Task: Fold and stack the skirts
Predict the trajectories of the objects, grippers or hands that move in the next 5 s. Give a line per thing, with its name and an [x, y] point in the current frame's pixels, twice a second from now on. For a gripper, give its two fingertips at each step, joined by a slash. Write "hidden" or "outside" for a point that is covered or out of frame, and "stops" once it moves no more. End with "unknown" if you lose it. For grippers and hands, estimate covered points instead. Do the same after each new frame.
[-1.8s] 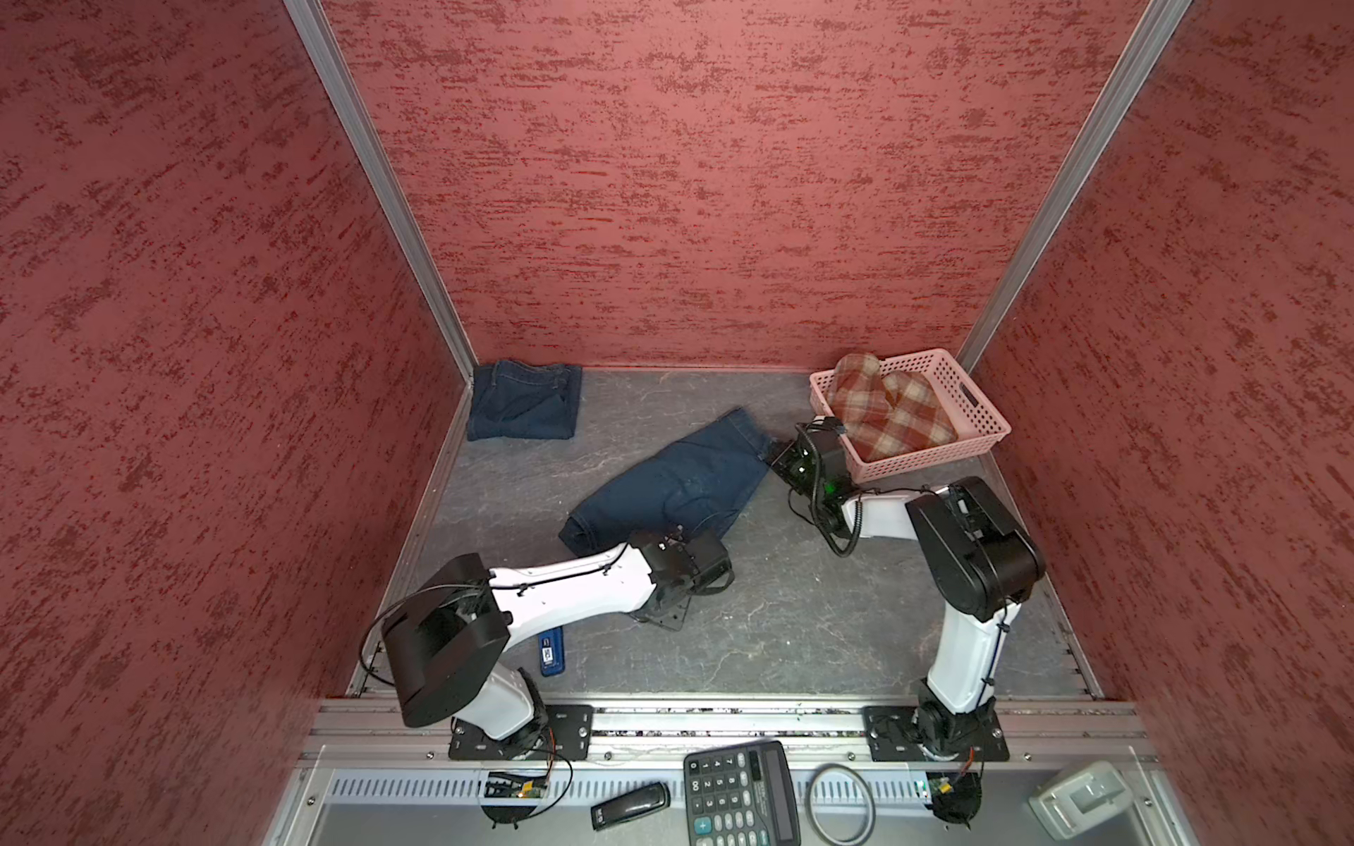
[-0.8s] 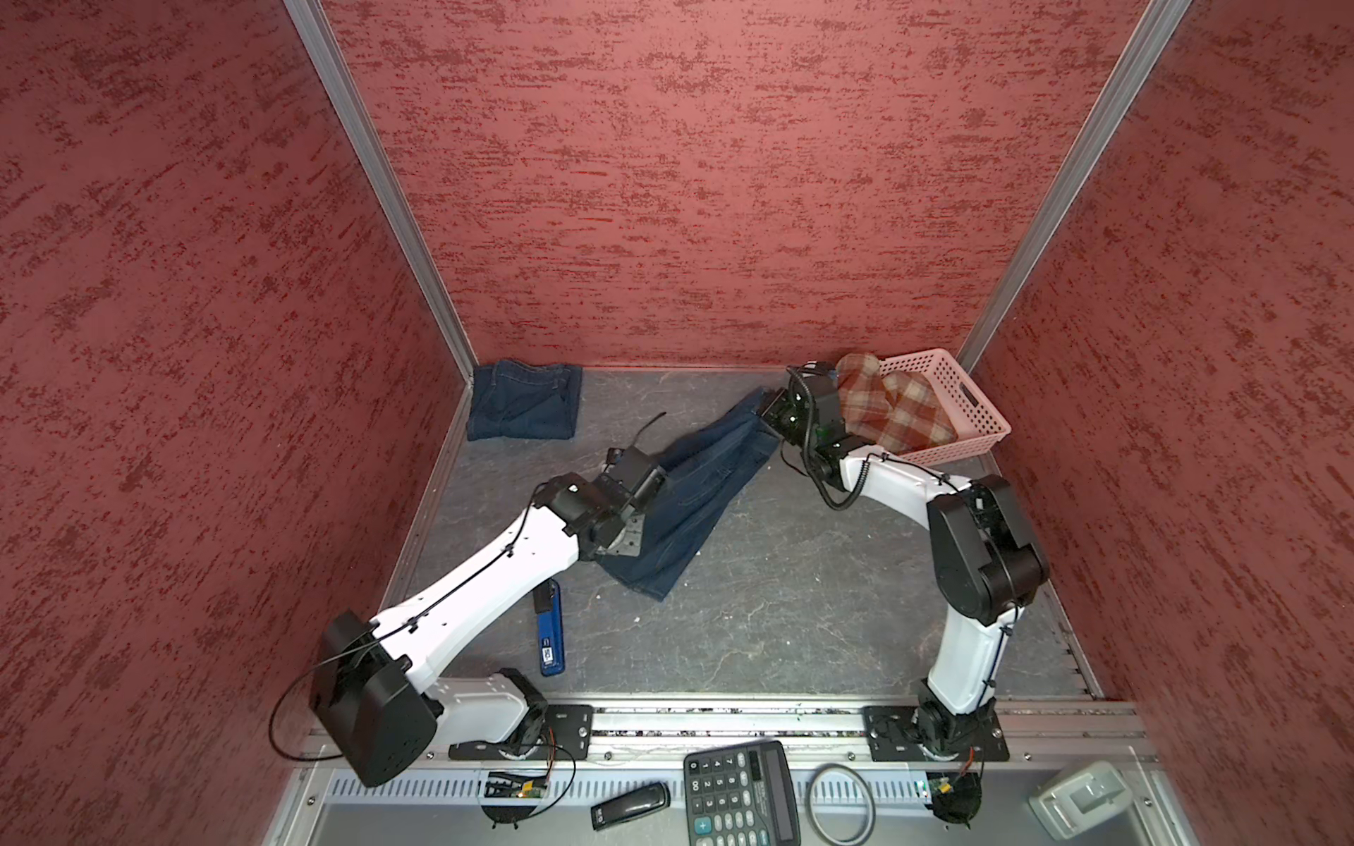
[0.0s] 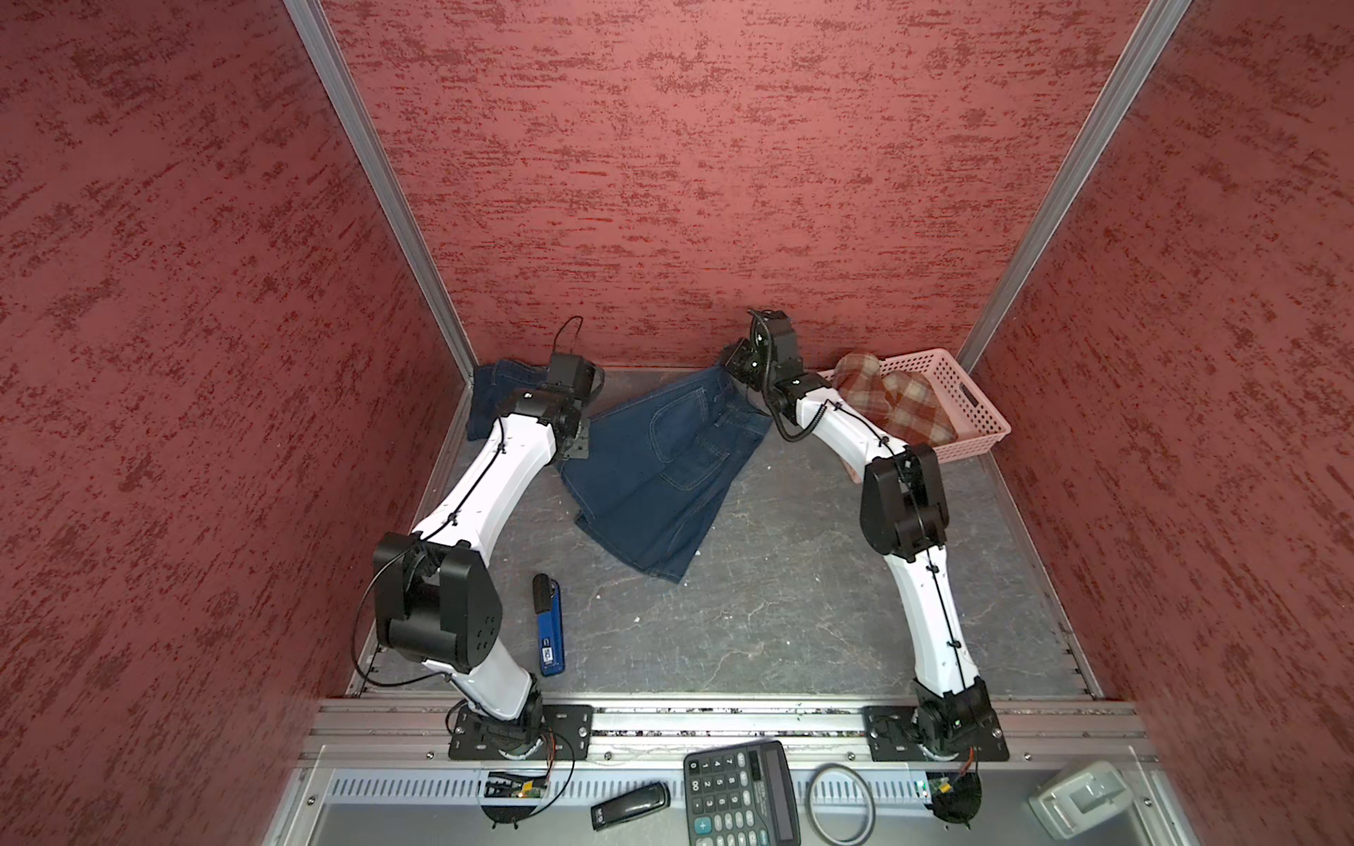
blue denim button skirt: [662, 470] [660, 466] [702, 447] [713, 450] [712, 472] [702, 484] [693, 414] [709, 400] [688, 469] [679, 474] [687, 457]
robot's left gripper: [551, 444]/[552, 444] [553, 432]/[555, 432] [563, 424]/[565, 424] [573, 362]/[575, 363] [558, 377]/[561, 377] [600, 401]/[601, 401] [606, 340]/[607, 340] [604, 300]/[606, 300] [561, 312]/[563, 312] [609, 411]/[610, 411] [595, 389]/[597, 389]
robot's right gripper: [731, 348]/[732, 349] [750, 349]/[752, 350] [832, 338]/[834, 339] [855, 340]/[856, 342] [882, 377]/[883, 378] [789, 406]/[790, 407] [790, 348]/[791, 350] [847, 298]/[848, 299] [837, 353]/[838, 354] [774, 423]/[775, 424] [779, 368]/[779, 370]

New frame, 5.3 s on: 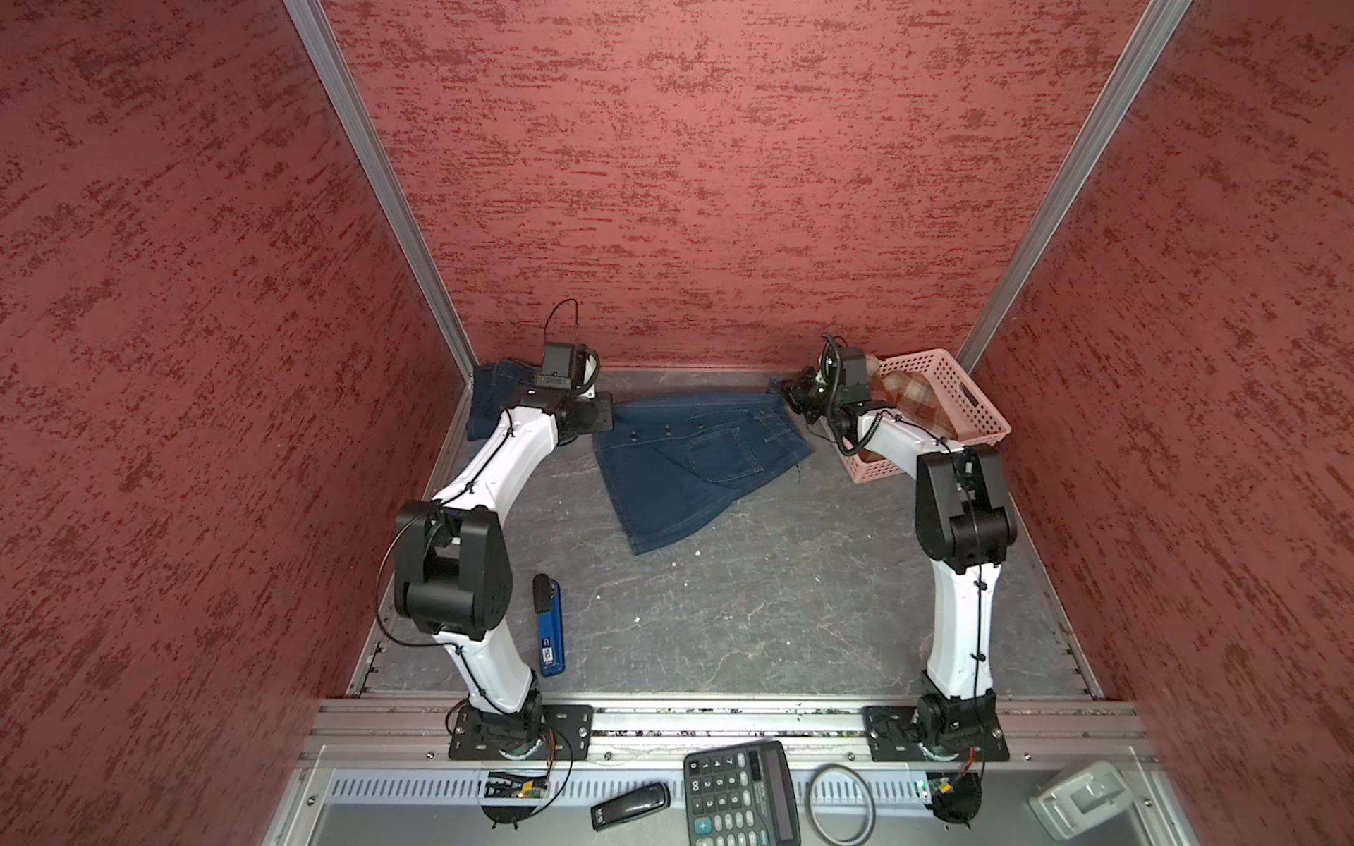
blue denim button skirt: [692, 459] [704, 471] [715, 478] [701, 473] [710, 487] [717, 497] [723, 502] stops
robot's left gripper: [602, 415]/[603, 415] [623, 475]/[624, 475] [632, 515]/[633, 515] [618, 420]/[620, 420] [638, 549]/[639, 549] [631, 509]/[632, 509] [609, 454]/[611, 454] [635, 569]/[637, 570] [631, 583]/[649, 585] [606, 553]/[660, 554] [610, 557]/[654, 554]
robot's right gripper: [781, 383]/[782, 385] [790, 411]/[791, 412] [794, 425]/[795, 426] [794, 384]/[795, 385] [804, 441]/[806, 442] [810, 438]/[812, 439] [820, 399]/[822, 400] [829, 496]/[831, 497] [826, 487]/[851, 497] [818, 454]/[855, 467] [813, 489]/[848, 500]

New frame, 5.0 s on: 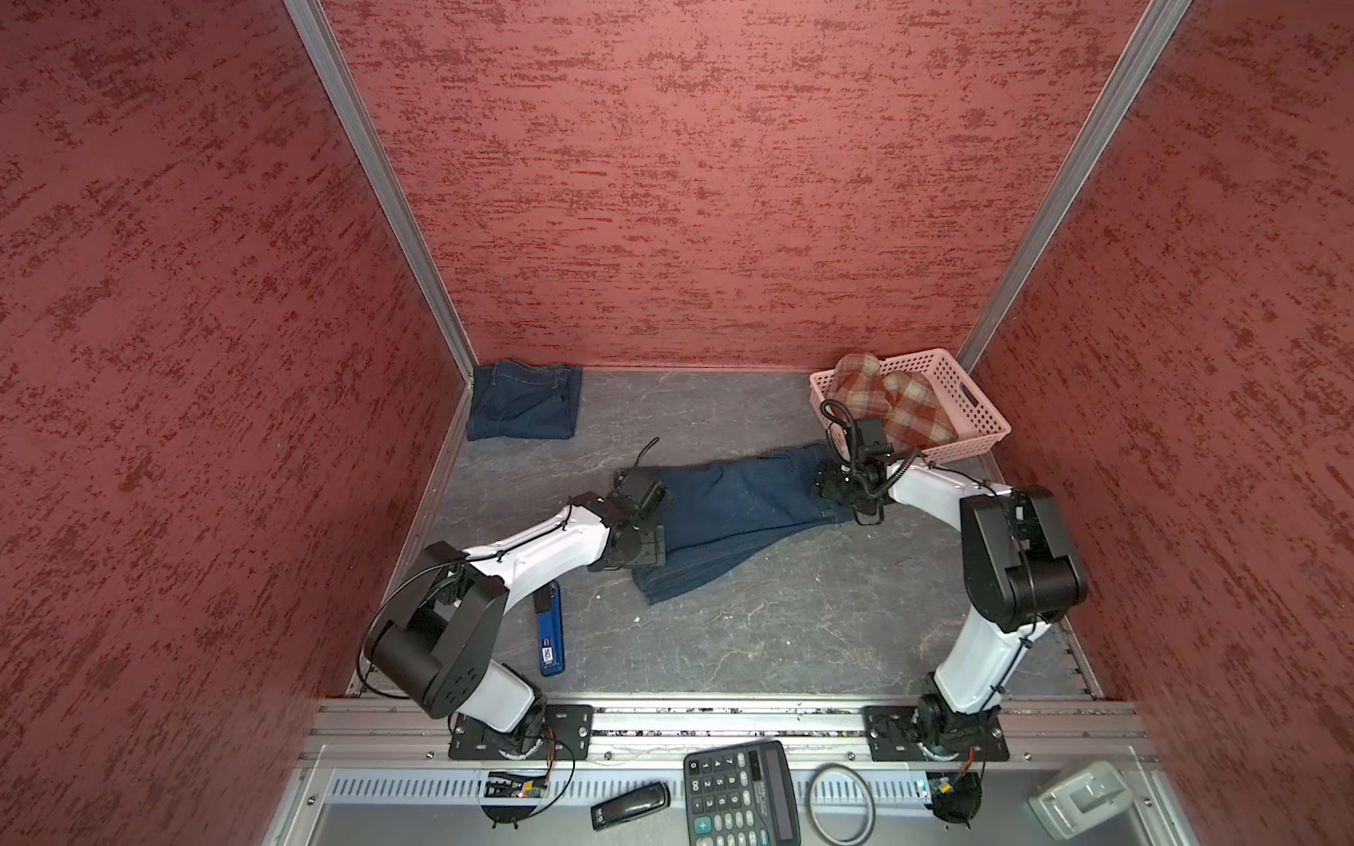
blue denim button skirt: [726, 510] [685, 516] [683, 515] [682, 514] [702, 505] [729, 493] [732, 478] [713, 493] stops
robot's left gripper: [610, 557]/[654, 554] [591, 525]/[636, 514] [579, 525]/[625, 514] [587, 526]/[609, 521] [595, 516]/[613, 512] [637, 501]/[661, 498] [639, 501]/[672, 493] [628, 513]/[652, 501] [597, 506]/[622, 486] [619, 503]/[646, 485] [642, 494]/[666, 473]
robot's right gripper: [813, 489]/[848, 500] [771, 505]/[804, 512] [788, 490]/[820, 500] [765, 476]/[785, 482] [771, 484]/[774, 485] [816, 451]/[820, 451] [780, 410]/[785, 409] [705, 449]/[709, 448] [664, 451]/[698, 448] [724, 420]/[759, 424] [741, 437]/[776, 442]

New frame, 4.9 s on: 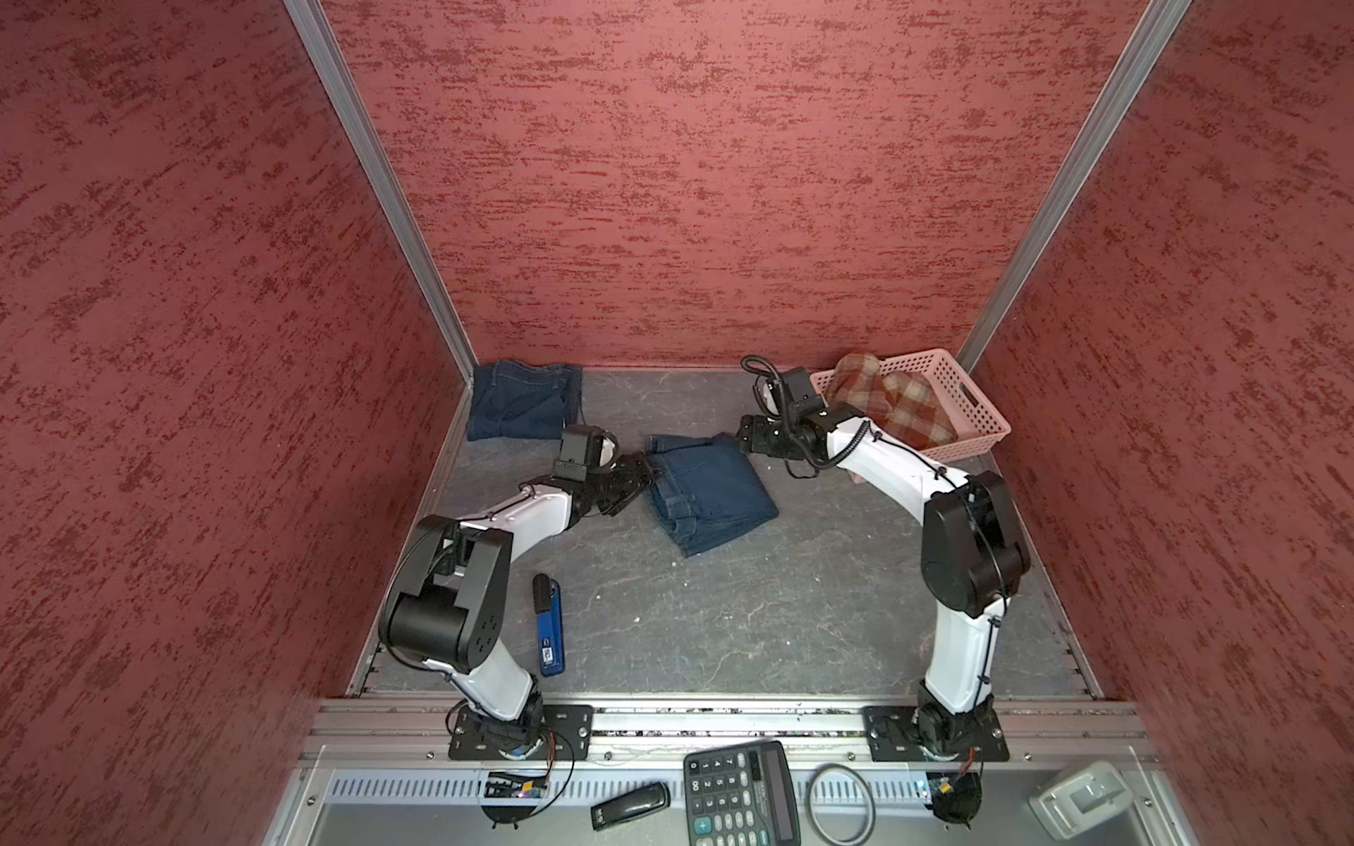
robot's left gripper: [639, 491]/[663, 471] [663, 483]/[670, 477] [694, 433]/[697, 431] [682, 470]/[685, 467] [671, 477]/[683, 464] [652, 472]/[684, 451] [650, 471]/[683, 452] [651, 465]/[684, 447] [635, 458]/[670, 442] [637, 462]/[673, 449] [656, 462]/[683, 453]
robot's right gripper: [740, 438]/[775, 443] [747, 434]/[782, 439] [760, 435]/[794, 441] [768, 430]/[802, 438] [758, 439]/[792, 443] [741, 451]/[777, 452] [737, 440]/[772, 441] [716, 456]/[748, 456] stops

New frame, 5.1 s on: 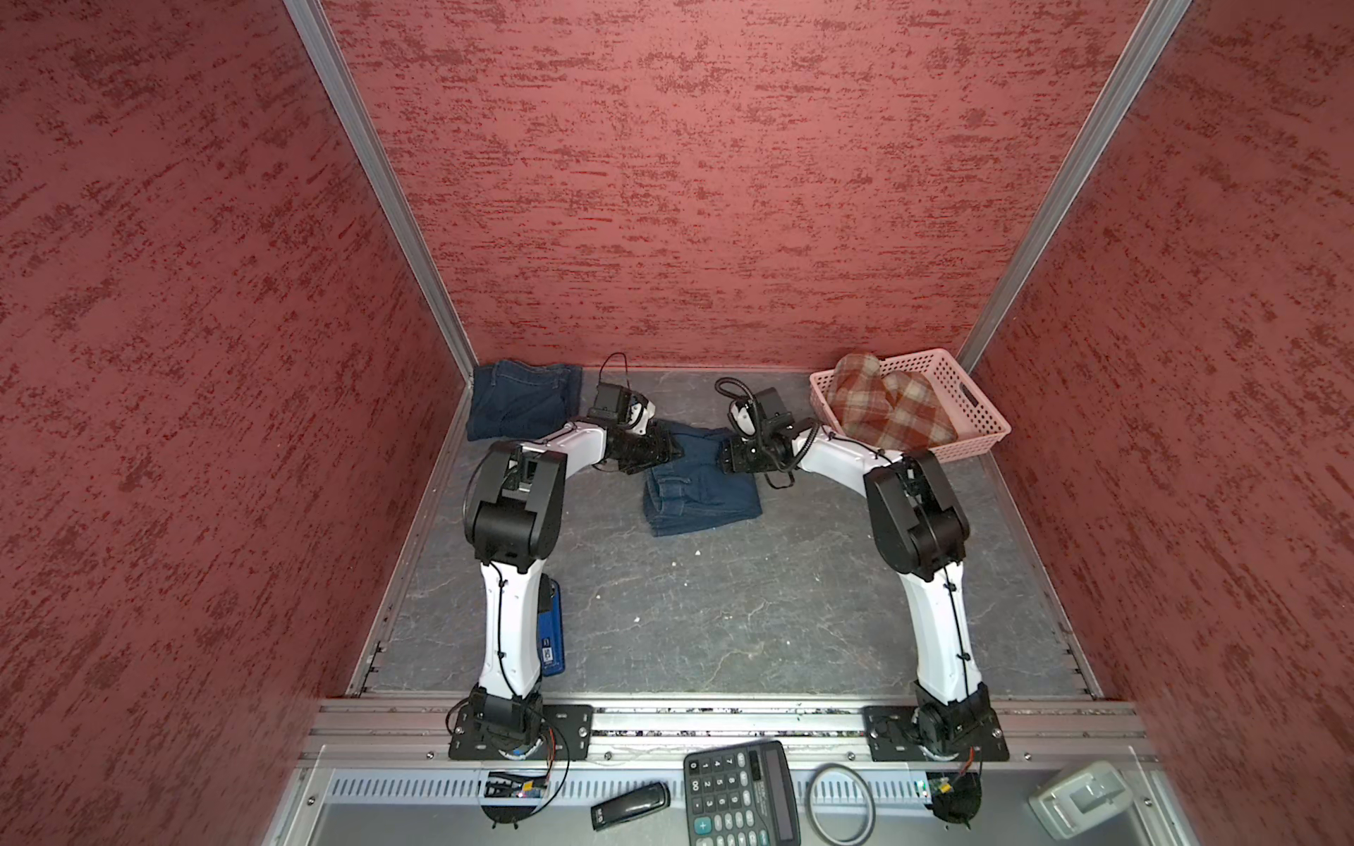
blue denim button skirt: [700, 478] [707, 473] [661, 427] [603, 381] [548, 370] [527, 389] [527, 391] stops
robot's left gripper: [660, 463]/[684, 455] [684, 455]/[687, 453] [646, 392]/[649, 389] [582, 360]/[585, 356] [532, 352]/[533, 348] [510, 387]/[511, 382] [477, 378]/[504, 342] [476, 423]/[511, 392] [521, 430]/[563, 403] [604, 441]/[650, 434] [604, 423]/[650, 420]
robot's right gripper: [721, 460]/[749, 459] [722, 460]/[753, 459] [744, 416]/[780, 416] [746, 420]/[782, 421] [745, 419]/[781, 419] [744, 422]/[779, 422] [746, 427]/[784, 428] [767, 421]/[809, 423] [857, 382]/[895, 400] [866, 393]/[873, 395] [919, 327]/[921, 328]

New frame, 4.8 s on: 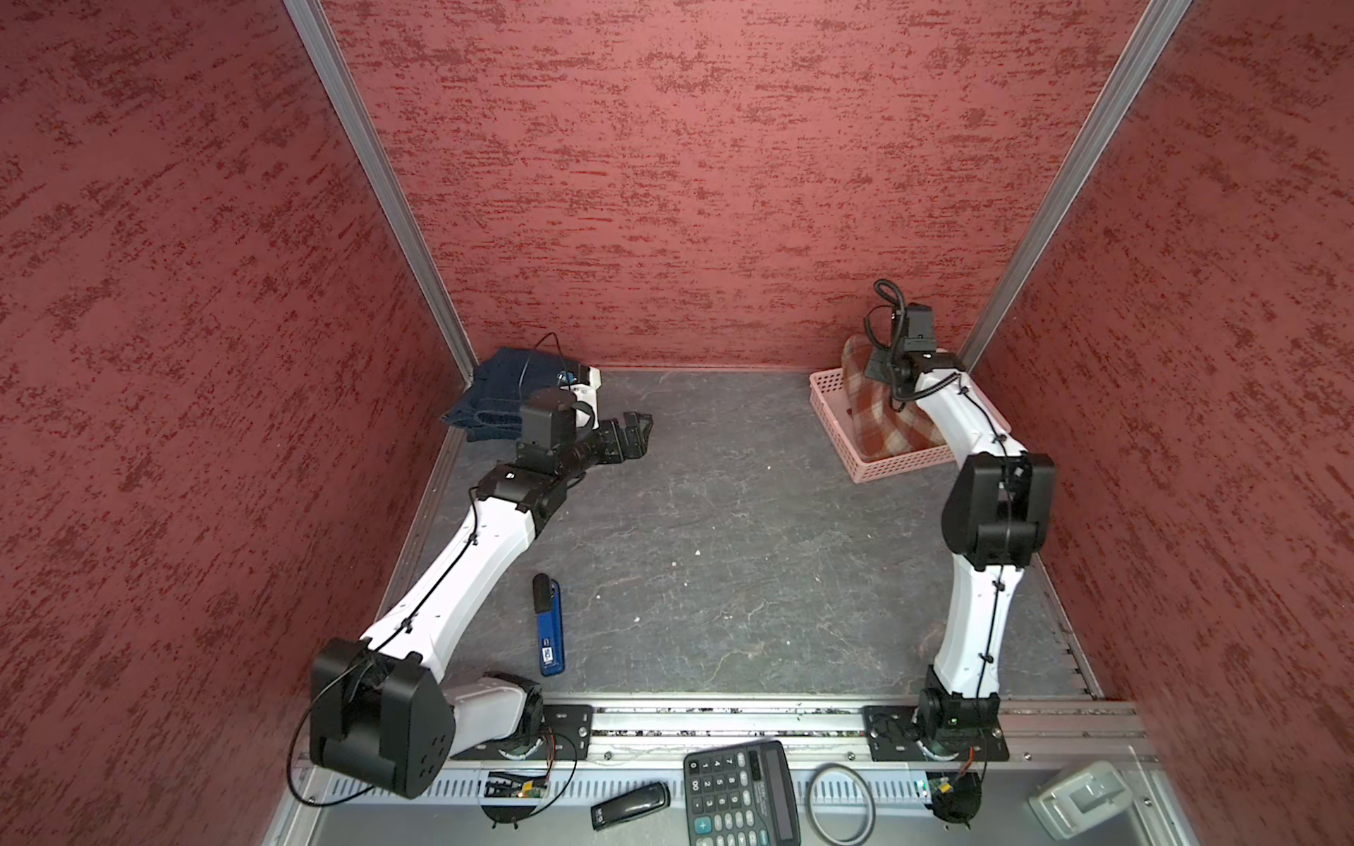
red plaid skirt: [888, 404] [847, 368] [741, 457] [741, 478] [741, 478] [735, 487] [727, 498] [721, 508] [721, 508] [727, 424] [721, 360]
robot's left gripper: [604, 425]/[651, 420] [600, 439]/[646, 434] [577, 440]/[622, 428] [604, 478]/[648, 468] [616, 508]/[665, 502] [585, 486]/[631, 464] [571, 481]/[613, 455] [588, 496]/[630, 473] [609, 499]/[650, 481] [583, 469]/[622, 445] [531, 448]/[568, 417]
robot's right gripper: [891, 363]/[892, 364] [894, 275]/[896, 276] [789, 409]/[820, 414] [800, 449]/[838, 456] [784, 471]/[821, 476] [752, 381]/[755, 381] [719, 501]/[756, 493] [736, 457]/[776, 462] [752, 460]/[761, 461] [744, 365]/[744, 365] [688, 346]/[688, 346]

